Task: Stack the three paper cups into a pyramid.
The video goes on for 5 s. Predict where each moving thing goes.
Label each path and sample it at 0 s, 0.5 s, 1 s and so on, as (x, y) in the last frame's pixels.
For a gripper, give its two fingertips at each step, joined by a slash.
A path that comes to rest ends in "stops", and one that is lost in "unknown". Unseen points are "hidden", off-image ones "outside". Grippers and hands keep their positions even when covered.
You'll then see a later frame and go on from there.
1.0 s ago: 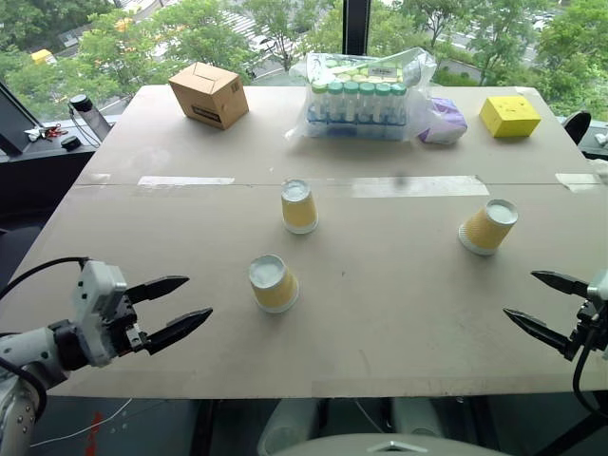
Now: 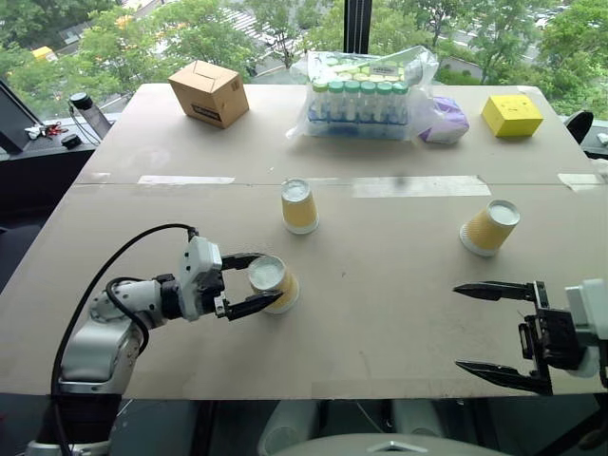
yellow paper cup: (274, 284) (289, 258) (325, 241) (331, 239) (329, 246) (329, 246) (329, 246) (326, 246) stops
yellow paper cup: (489, 228) (489, 228) (489, 228) (489, 228) (489, 228) (489, 228) (489, 228) (442, 238) (394, 248) (364, 253) (363, 253)
left gripper: (266, 255)/(283, 293) (276, 237)/(296, 265) (317, 222)/(334, 245) (328, 218)/(344, 252) (295, 228)/(311, 260) (287, 242)/(296, 287) (291, 230)/(304, 279) (275, 239)/(289, 287) (260, 248)/(274, 294) (250, 255)/(265, 300) (250, 257)/(264, 302)
right gripper: (452, 289)/(455, 362) (453, 256)/(447, 328) (443, 241)/(431, 310) (447, 249)/(430, 313) (473, 247)/(447, 293) (528, 199)/(483, 219) (511, 202)/(471, 212) (453, 211)/(424, 228) (396, 219)/(376, 243) (359, 223)/(346, 253) (356, 224)/(344, 255)

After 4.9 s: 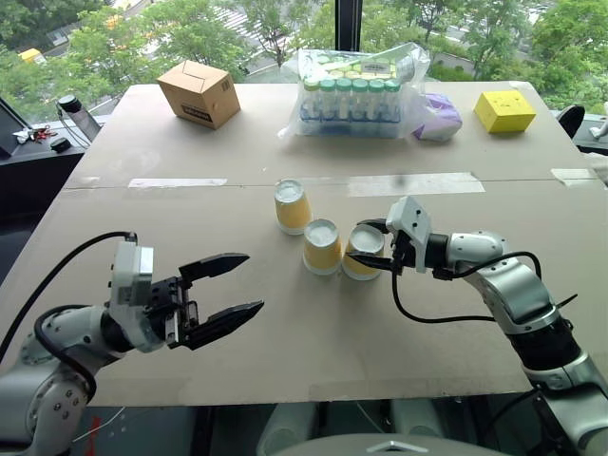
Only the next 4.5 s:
yellow paper cup: (294, 207) (294, 207) (294, 207) (299, 206) (304, 199) (308, 191) (328, 181) (350, 213) stops
left gripper: (250, 256)/(264, 302) (251, 257)/(266, 304) (249, 252)/(266, 296) (253, 205)/(279, 229) (270, 184)/(294, 202) (288, 171)/(309, 188) (317, 153)/(335, 174) (343, 181)/(359, 209) (344, 180)/(360, 209) (348, 174)/(362, 210)
right gripper: (356, 224)/(345, 253) (354, 223)/(341, 263) (356, 213)/(342, 257) (396, 215)/(385, 269) (433, 211)/(416, 268) (466, 206)/(442, 261) (484, 204)/(455, 259) (479, 216)/(451, 270) (489, 228)/(465, 283) (489, 226)/(464, 281)

